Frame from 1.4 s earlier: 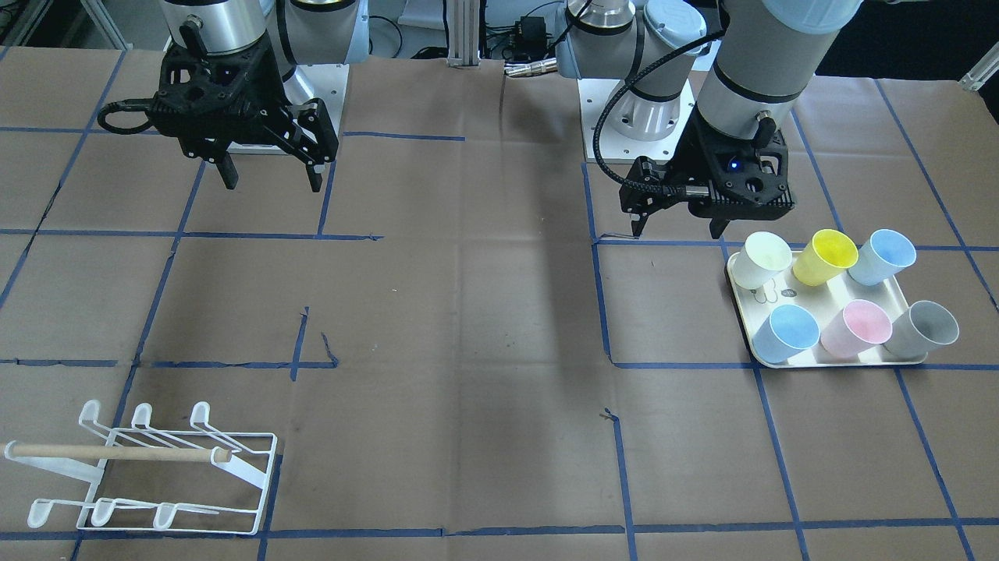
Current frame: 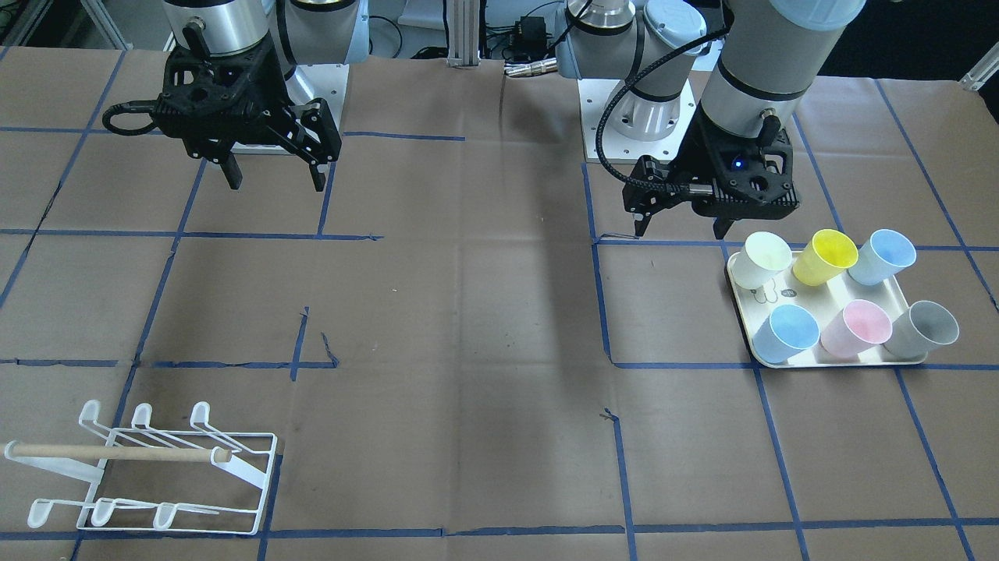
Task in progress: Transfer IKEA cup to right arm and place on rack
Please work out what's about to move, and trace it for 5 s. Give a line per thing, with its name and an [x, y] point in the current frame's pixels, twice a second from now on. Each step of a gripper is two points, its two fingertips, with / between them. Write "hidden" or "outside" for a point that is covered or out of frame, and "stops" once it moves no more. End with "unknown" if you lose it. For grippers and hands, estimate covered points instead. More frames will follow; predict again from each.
robot's left gripper: [714, 234]/[642, 231] [748, 245]/[677, 242] [839, 253]/[770, 253] [858, 261]/[790, 259] [844, 295]/[782, 296] [810, 309]/[754, 311] [797, 316]/[745, 318] [797, 319]/[746, 321] [777, 326]/[765, 326] [789, 324]/[787, 324] [814, 297]/[813, 297]
robot's right gripper: [319, 186]/[243, 185] [322, 186]/[246, 185] [322, 187]/[247, 186] [322, 188]/[247, 187] [322, 191]/[247, 189] [323, 191]/[249, 190] [324, 192]/[249, 191] [339, 208]/[265, 211] [369, 234]/[299, 244] [401, 238]/[338, 257] [407, 222]/[360, 247]

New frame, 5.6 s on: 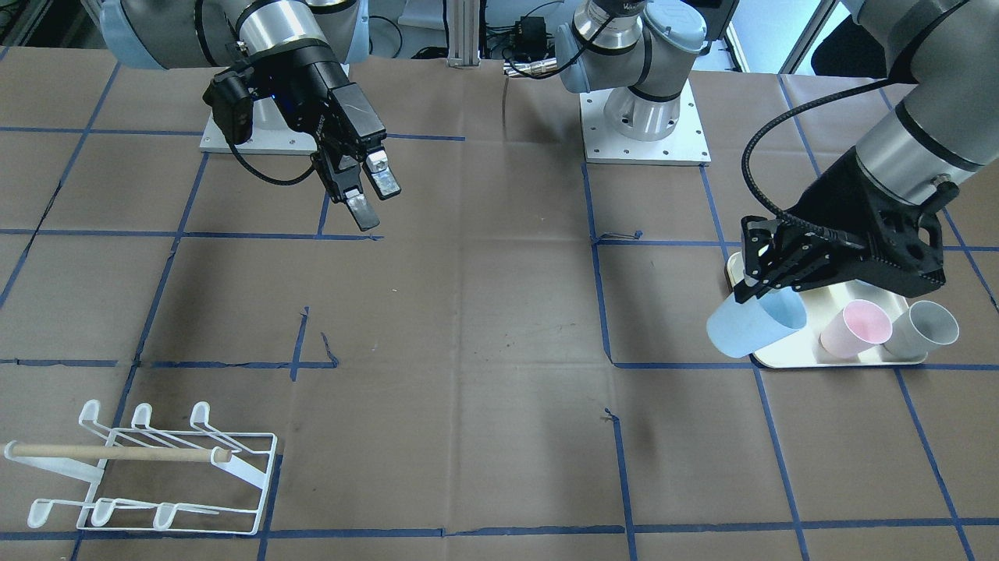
light blue cup: [755, 323] [653, 350] [573, 318] [518, 280] [496, 247] [489, 236] stops
robot's left gripper: [742, 297]/[740, 296] [645, 316]/[644, 314] [567, 284]/[566, 282] [510, 234]/[509, 232] [492, 205]/[491, 204] stops
robot's right gripper: [390, 198]/[373, 227] [386, 210]/[386, 228] [408, 215]/[415, 224] [415, 212]/[426, 218] [426, 220]/[435, 227] [442, 235]/[448, 239] [460, 251]/[462, 253] [472, 263]/[473, 263] [480, 262]/[479, 262] [482, 262]/[481, 262] [487, 267]/[486, 266]

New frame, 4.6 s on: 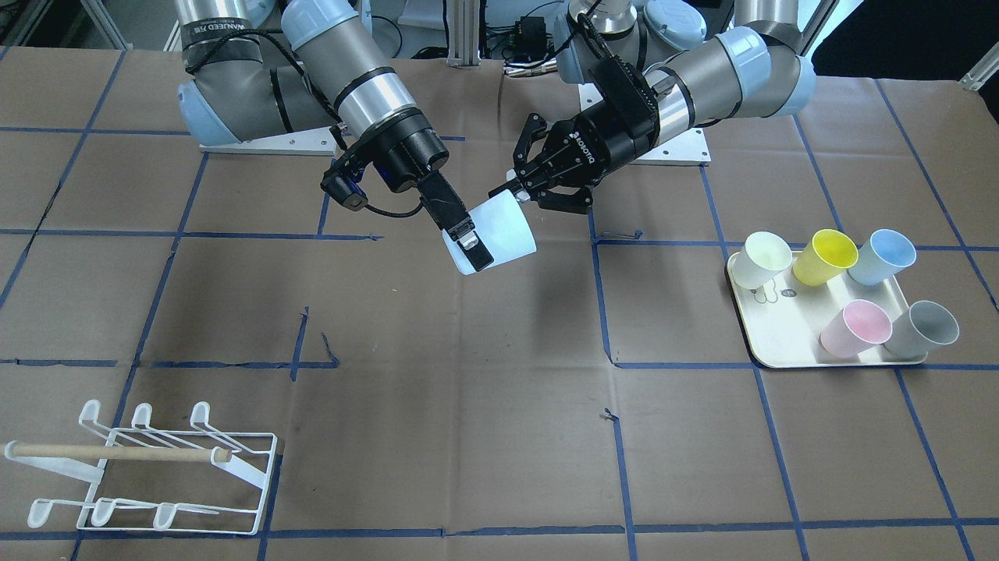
light blue cup: [490, 234] [491, 231] [487, 234] [468, 250] [449, 267] [379, 321] [260, 392] [140, 462] [95, 509] [105, 512] [120, 514]
robot's left gripper: [491, 203]/[490, 202] [493, 206]/[491, 203] [510, 226]/[487, 187] [586, 253]/[538, 191] [657, 293]/[600, 242] [702, 332]/[641, 317] [717, 274]/[650, 277] [747, 207]/[673, 213] [765, 187]/[692, 187] [820, 165]/[755, 163] [814, 181]/[755, 180]
robot's right gripper: [484, 263]/[482, 263] [488, 267]/[486, 266] [489, 267]/[487, 267] [490, 268]/[488, 268] [465, 295]/[461, 297] [392, 352]/[372, 363] [250, 417]/[210, 428] [155, 496]/[95, 507] [111, 552]/outside [126, 552]/[64, 558] [140, 554]/[81, 559]

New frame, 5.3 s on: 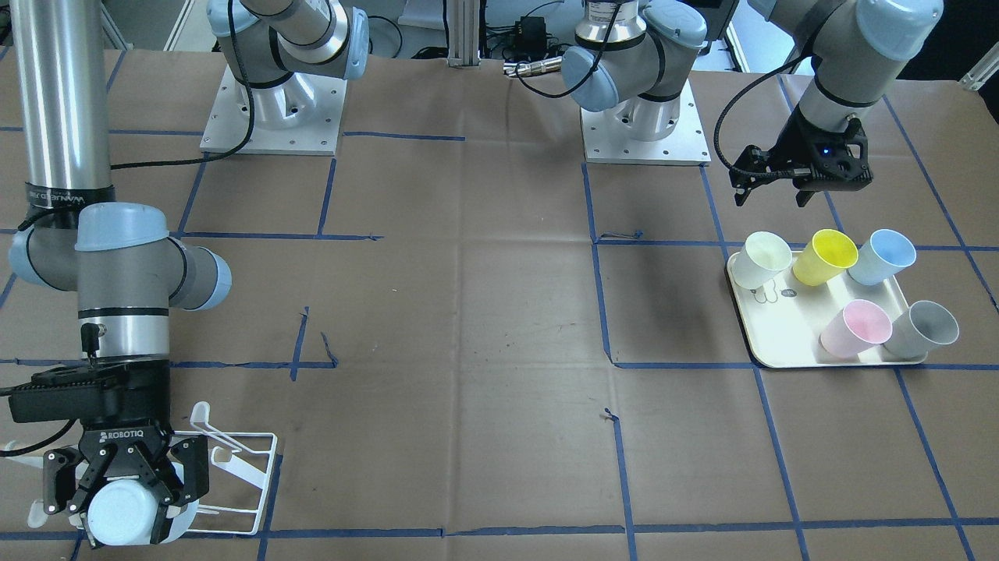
light blue cup: [137, 511] [154, 514] [170, 518] [185, 521] stops
white cup: [760, 260] [760, 261] [760, 261] [762, 262] [776, 262] [791, 262] [773, 274] [727, 298] [680, 322] [628, 319] [572, 301]
robot's left gripper: [795, 203]/[739, 203] [774, 233]/[722, 233] [767, 246]/[717, 246] [767, 251]/[719, 251] [748, 255]/[738, 255] [768, 253]/[767, 252] [784, 245]/[782, 245] [727, 279]/[725, 278] [667, 290]/[666, 288] [627, 291]/[626, 289] [579, 284]/[578, 283]
robot's right gripper: [157, 548]/[100, 553] [176, 538]/[103, 545] [185, 530]/[95, 540] [197, 491]/[97, 506] [242, 362]/[139, 384] [337, 246]/[259, 279] [380, 225]/[341, 262] [370, 230]/[361, 260] [365, 242]/[370, 265] [363, 251]/[375, 268] [368, 258]/[381, 272]

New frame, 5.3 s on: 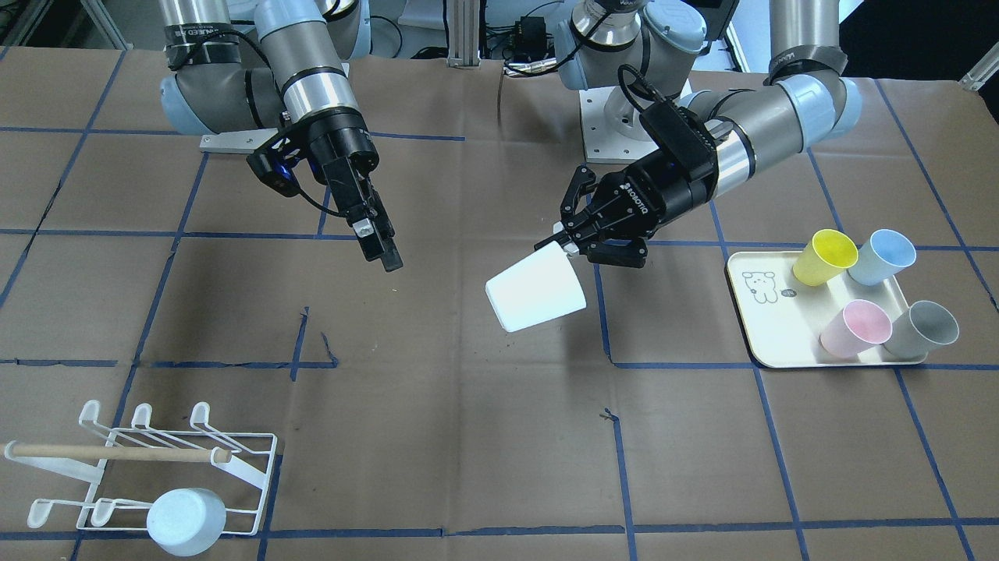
white cup: [535, 290] [517, 278] [499, 266] [493, 261] [493, 261] [493, 260] [494, 258] [495, 256] [476, 281] [445, 316] [313, 370]
robot's left gripper: [536, 256]/[535, 254] [500, 233]/[499, 231] [498, 230]/[497, 229] [498, 230]/[497, 229] [497, 230]/[497, 229] [497, 229]/[496, 228] [497, 228]/[496, 227] [506, 240]/[491, 214] [548, 261]/[510, 200] [628, 294]/[576, 235] [718, 363]/[645, 325]
robot's right gripper: [379, 259]/[396, 268] [413, 253]/[426, 259] [441, 244]/[452, 250] [453, 248]/[463, 254] [471, 269]/[479, 272] [478, 279]/[486, 281] [485, 286]/[489, 286] [486, 284]/[490, 285] [485, 291]/[488, 292] [437, 343]/[440, 345] [301, 394]/[294, 402]

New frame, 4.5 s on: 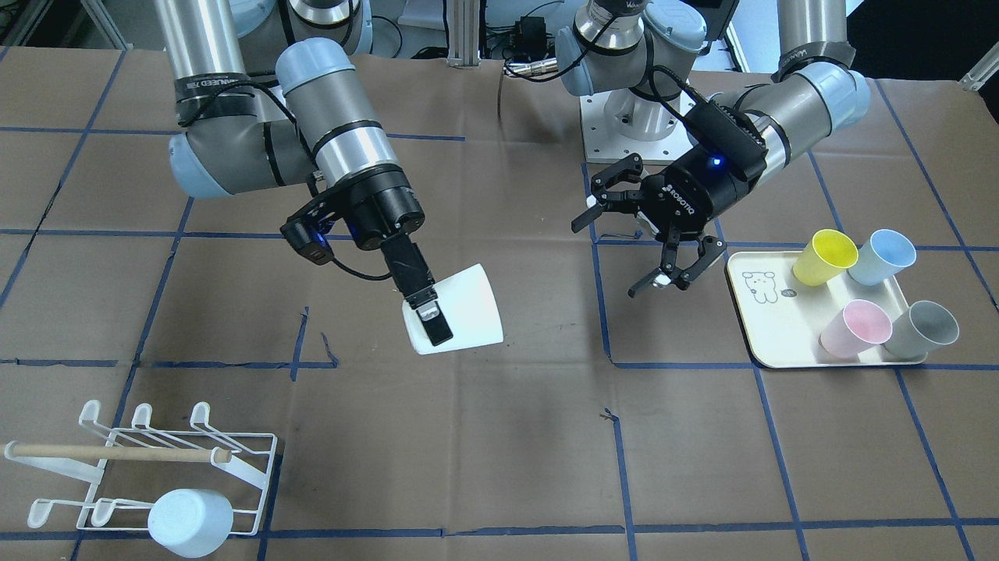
white cup: [454, 312] [322, 367] [192, 417] [61, 467] [28, 490] [15, 508] [12, 522] [44, 523] [61, 521] stops
robot's left gripper: [624, 291]/[572, 231] [714, 360]/[641, 320] [720, 344]/[648, 333] [718, 242]/[646, 243] [725, 206]/[653, 207] [721, 206]/[649, 208] [715, 208]/[644, 212] stops
robot's right gripper: [444, 338]/[448, 340] [312, 391]/[306, 399] [125, 439]/[103, 438] [15, 495]/outside outside outside outside [16, 544]/outside [24, 537]/outside [8, 530]/outside [32, 480]/outside

